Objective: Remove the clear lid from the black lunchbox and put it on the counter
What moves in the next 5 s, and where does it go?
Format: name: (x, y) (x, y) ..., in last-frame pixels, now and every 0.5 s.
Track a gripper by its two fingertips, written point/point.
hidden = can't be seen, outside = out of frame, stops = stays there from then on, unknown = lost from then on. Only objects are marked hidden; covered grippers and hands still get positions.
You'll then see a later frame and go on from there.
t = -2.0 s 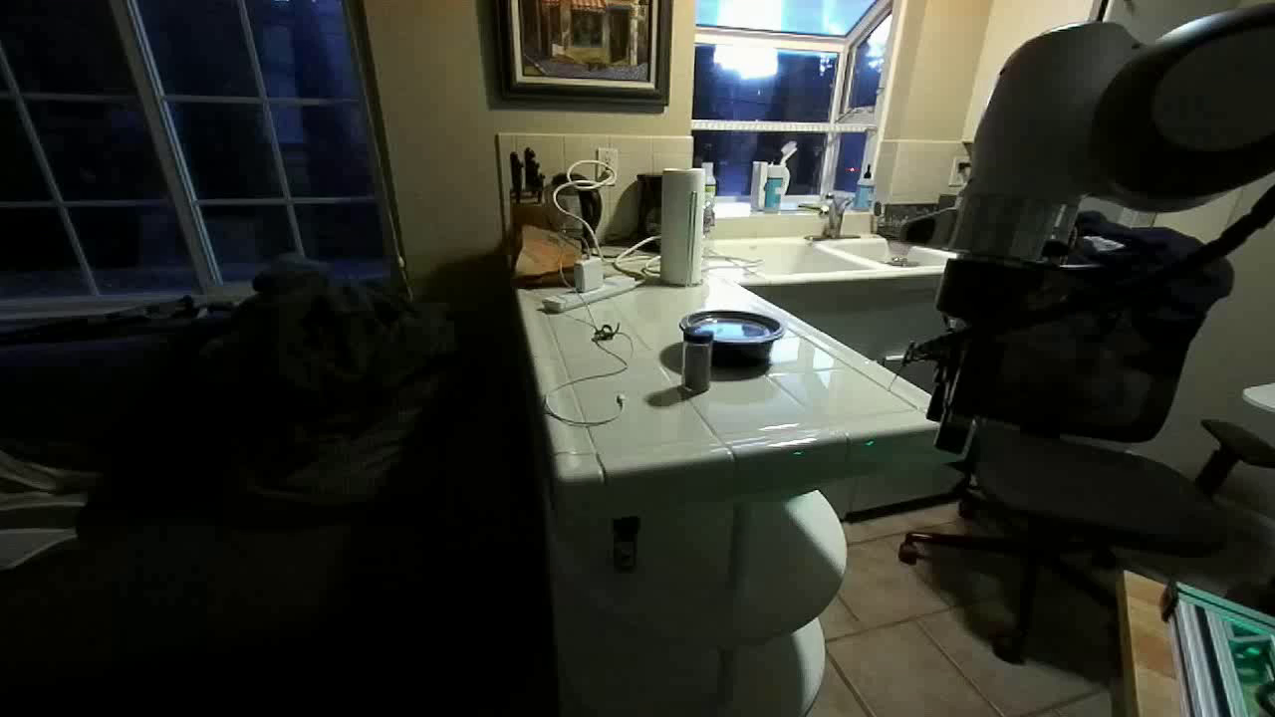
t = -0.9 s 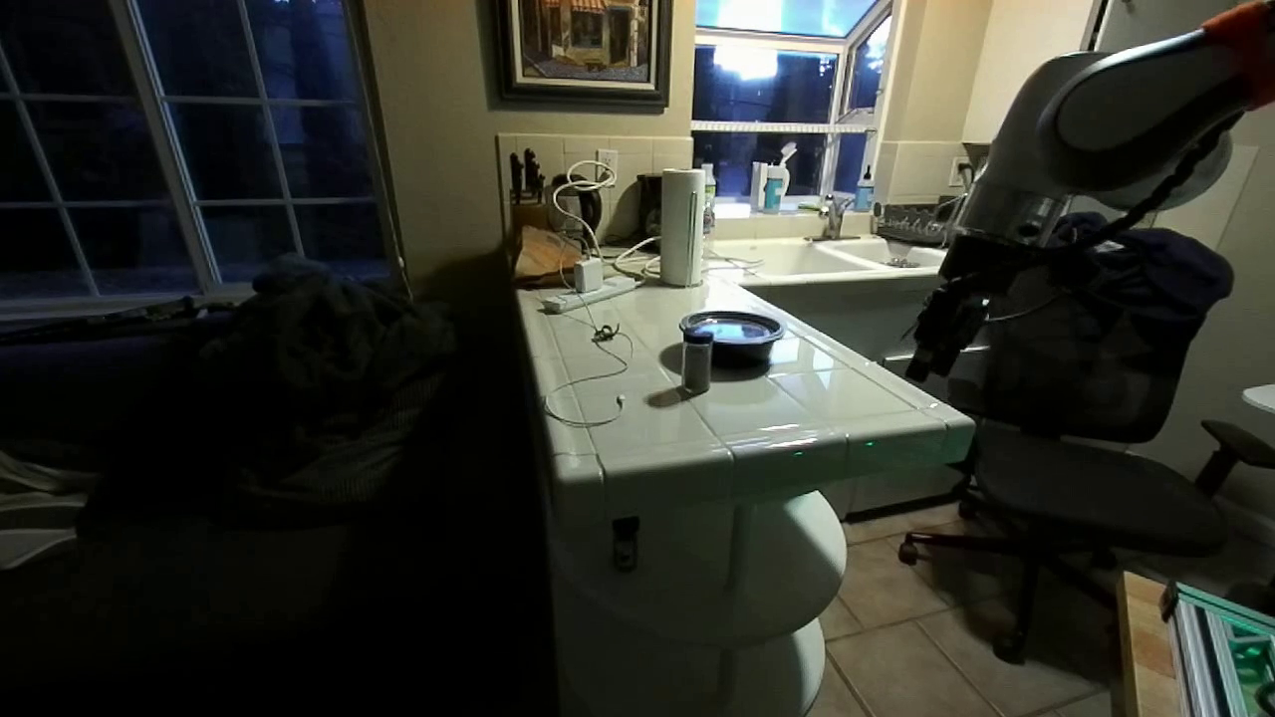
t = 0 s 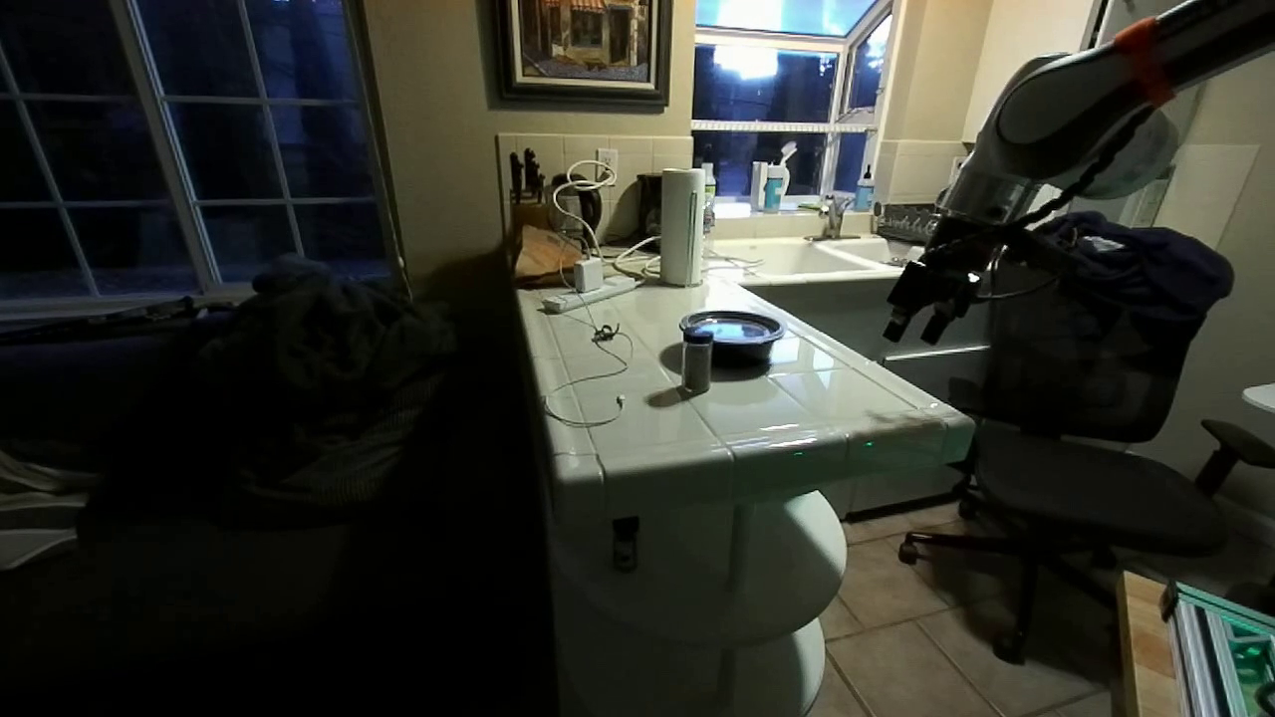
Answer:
gripper: (926, 343)/(892, 342) (909, 325)/(870, 320) (866, 310)/(826, 304) (828, 309)/(799, 304) (811, 310)/(785, 302) (801, 314)/(778, 307) (790, 318)/(782, 315) stops

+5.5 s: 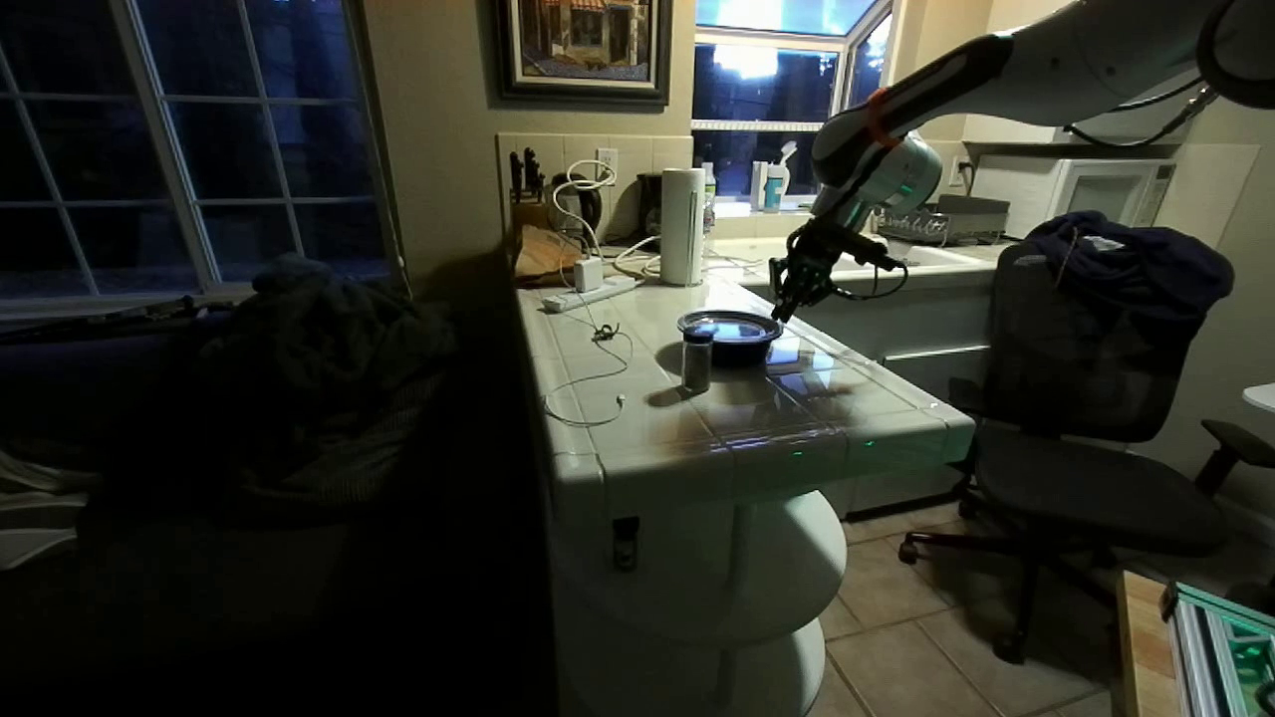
clear plastic lid: (729, 327) (729, 323) (730, 319) (732, 320) (736, 316) (739, 296) (730, 249) (731, 246) (729, 265) (728, 266) (720, 274)
gripper: (784, 323)/(776, 321) (784, 325)/(776, 323) (779, 326)/(779, 326) (781, 319)/(781, 318) (785, 301)/(784, 301) (779, 269)/(779, 268) (777, 225)/(777, 224) (778, 230)/(778, 229) (770, 247)/(770, 246) (770, 244)/(770, 244) (759, 254)/(758, 253)

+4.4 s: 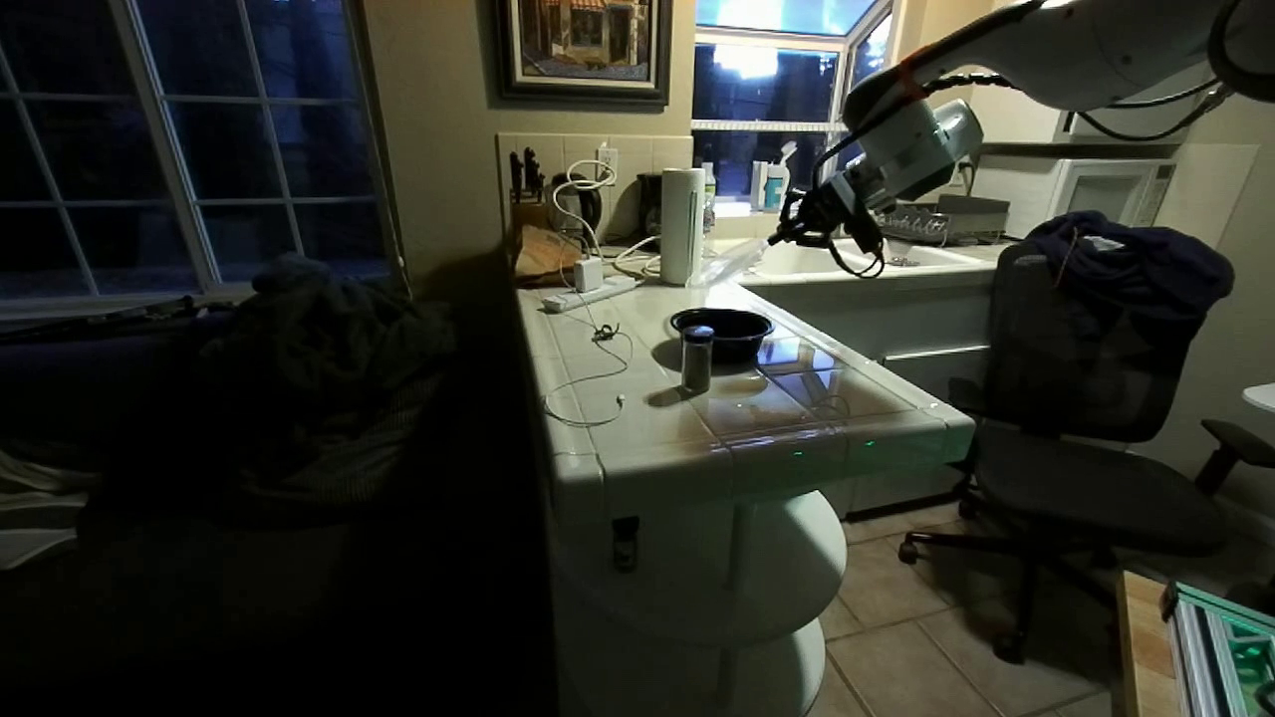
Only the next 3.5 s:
clear plastic lid: (729, 265) (722, 272) (710, 283) (704, 301) (703, 312) stops
gripper: (770, 245)/(770, 244) (762, 251)/(762, 251) (747, 266)/(747, 266) (745, 284)/(745, 284) (756, 294)/(741, 281) (784, 263)/(749, 242) (816, 225)/(776, 216) (819, 226)/(781, 219)

